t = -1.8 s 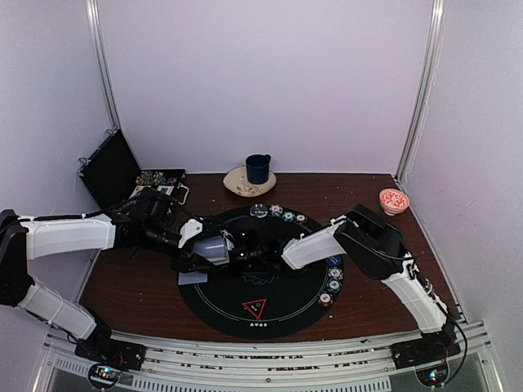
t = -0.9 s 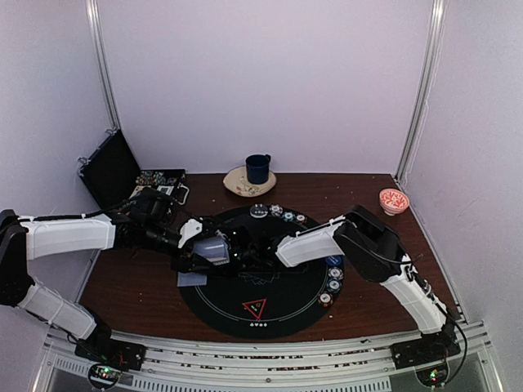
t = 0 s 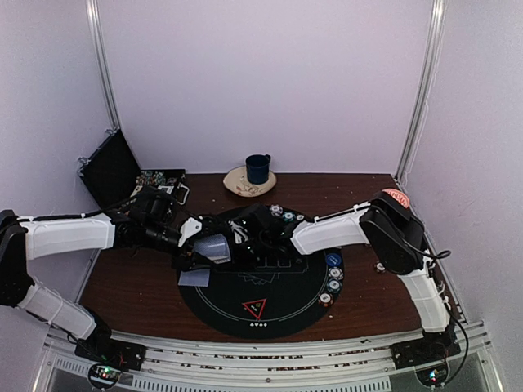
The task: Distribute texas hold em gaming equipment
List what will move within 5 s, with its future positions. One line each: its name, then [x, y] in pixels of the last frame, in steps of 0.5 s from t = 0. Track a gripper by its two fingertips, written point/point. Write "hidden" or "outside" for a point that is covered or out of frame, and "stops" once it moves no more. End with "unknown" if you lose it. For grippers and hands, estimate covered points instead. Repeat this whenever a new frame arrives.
blue-backed playing card: [211, 246] [210, 245] [209, 245] [209, 246] [210, 246] [210, 247] [209, 248] [212, 248] [219, 248] [244, 261] [244, 261]
right gripper: [221, 256]/[225, 269] [220, 253]/[224, 266] [219, 250]/[224, 263] [222, 242]/[226, 255] [225, 231]/[229, 245] [221, 234]/[224, 245] [211, 244]/[215, 251] [210, 245]/[212, 249] [220, 241]/[222, 244] [233, 234]/[237, 241] [239, 244]/[248, 252]

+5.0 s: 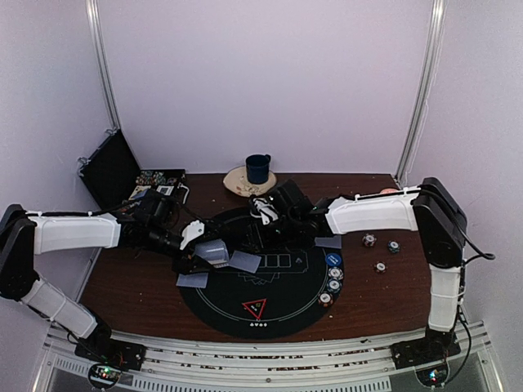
deck of blue-backed cards: [210, 253] [210, 253] [210, 254] [210, 254] [210, 255] [210, 254] [210, 254] [210, 253] [207, 249] [203, 244] [202, 243]
blue-backed playing card: [210, 250] [210, 250] [210, 250] [210, 251] [210, 252] [210, 251] [210, 250] [210, 250] [206, 246] [202, 240] [201, 239]
left gripper: [213, 269]/[217, 239] [213, 269]/[217, 239] [213, 269]/[217, 240] [213, 269]/[217, 240] [213, 269]/[217, 240] [213, 269]/[217, 240] [213, 269]/[217, 240] [213, 268]/[217, 239] [211, 265]/[214, 234] [207, 260]/[210, 229] [207, 258]/[209, 228]
right gripper: [239, 243]/[248, 252] [244, 247]/[256, 252] [243, 255]/[256, 258] [243, 259]/[256, 262] [244, 256]/[257, 261] [243, 250]/[255, 255] [240, 254]/[251, 260] [238, 264]/[250, 276] [237, 269]/[252, 286] [230, 267]/[245, 284] [228, 255]/[242, 270]

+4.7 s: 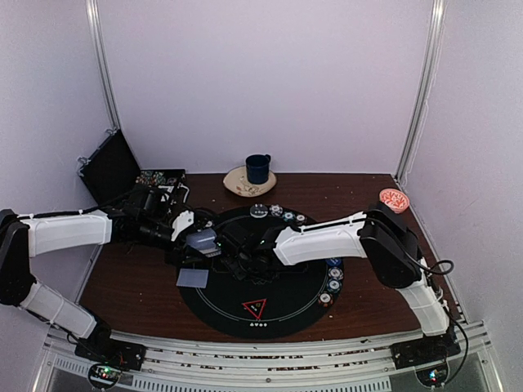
right gripper: [224, 263]/[239, 279] [231, 248]/[244, 262] [233, 238]/[244, 254] [232, 238]/[242, 254] [230, 238]/[240, 255] [235, 236]/[243, 252] [240, 233]/[247, 249] [242, 235]/[250, 251] [239, 241]/[249, 258] [237, 237]/[245, 254] [235, 234]/[241, 251]

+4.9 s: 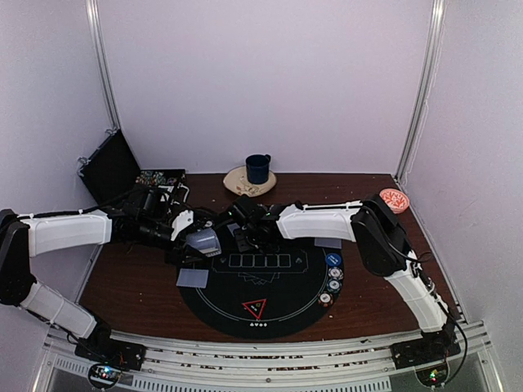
blue-backed playing card: [240, 231] [238, 229] [236, 226] [236, 226] [235, 226] [235, 225] hidden hidden hidden hidden [241, 216]
right gripper: [235, 234]/[242, 252] [232, 232]/[237, 249] [228, 228]/[234, 245] [234, 230]/[242, 247] [229, 234]/[240, 251] [224, 236]/[235, 252] [224, 231]/[234, 247] [228, 223]/[234, 239] [227, 219]/[233, 236] [231, 212]/[238, 230] [237, 198]/[242, 211]

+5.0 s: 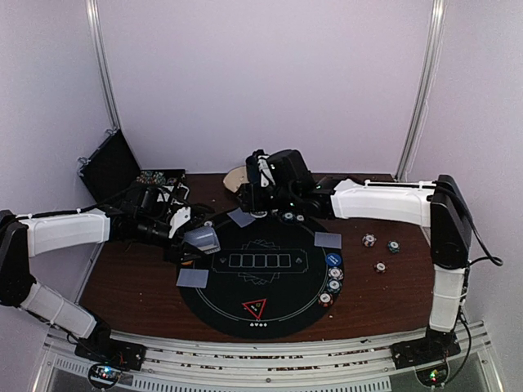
deck of blue-backed cards: [201, 240] [203, 242] [204, 246] [206, 248] [208, 250] [209, 252] [209, 254] stops
blue-backed playing card: [200, 237] [203, 238] [204, 243] [206, 245] [208, 247] [209, 251] [210, 254] stops
left gripper: [205, 255]/[208, 225] [208, 257]/[211, 227] [208, 261]/[212, 231] [210, 264]/[214, 233] [211, 265]/[215, 235] [210, 268]/[216, 239] [210, 269]/[217, 241] stops
right gripper: [238, 196]/[243, 209] [222, 227]/[227, 237] [210, 242]/[215, 249] [206, 247]/[212, 253] [206, 249]/[211, 255] [209, 248]/[213, 254] [209, 251]/[213, 256] [208, 253]/[212, 258] [208, 256]/[212, 260] stops

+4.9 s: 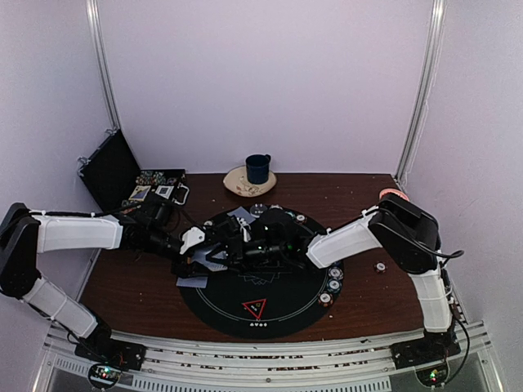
blue-backed playing card: [210, 257] [210, 258] [211, 258] [212, 258] [213, 258] [218, 259] [222, 260] [243, 254] [238, 256] [207, 264] [195, 269]
right gripper: [206, 257]/[210, 261] [208, 256]/[211, 259] [213, 253]/[215, 256] [218, 254]/[220, 257] [221, 252]/[222, 256] [226, 253]/[228, 256] [232, 254]/[234, 257] [253, 249]/[255, 252] [248, 251]/[249, 254] [219, 260]/[220, 263] [206, 265]/[207, 268]

